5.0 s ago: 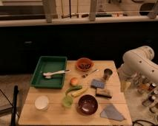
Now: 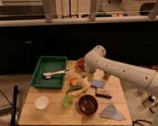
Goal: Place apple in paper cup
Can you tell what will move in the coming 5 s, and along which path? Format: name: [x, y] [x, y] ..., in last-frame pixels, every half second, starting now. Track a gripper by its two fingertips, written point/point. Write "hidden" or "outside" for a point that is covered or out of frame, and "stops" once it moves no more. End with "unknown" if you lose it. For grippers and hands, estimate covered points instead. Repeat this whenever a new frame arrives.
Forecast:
robot's right gripper: [88, 80]/[84, 65] [85, 79]/[81, 65] [81, 79]/[77, 64] [81, 78]/[76, 64] [81, 78]/[77, 64] [82, 78]/[77, 64] [82, 79]/[78, 66] [83, 81]/[78, 68] [83, 82]/[76, 69] [82, 82]/[72, 70] [81, 83]/[68, 74]

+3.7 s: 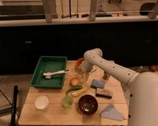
robot's right gripper: [83, 81]/[78, 69] [82, 82]/[74, 69] [82, 83]/[70, 72] [80, 84]/[66, 75] [79, 84]/[65, 77] [79, 85]/[65, 78] [77, 84]/[68, 79] [73, 81]/[72, 80] [74, 80]/[72, 79] [74, 79]/[73, 78] [75, 80]/[70, 78]

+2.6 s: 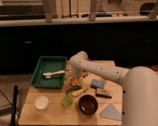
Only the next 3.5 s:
robot's right gripper: [79, 85]/[65, 78] [76, 83]/[69, 80] [73, 81]/[72, 80] [74, 80]/[73, 79] [74, 79]/[73, 78] [75, 81]/[68, 78] [74, 81]/[67, 78] [70, 81]/[69, 80]

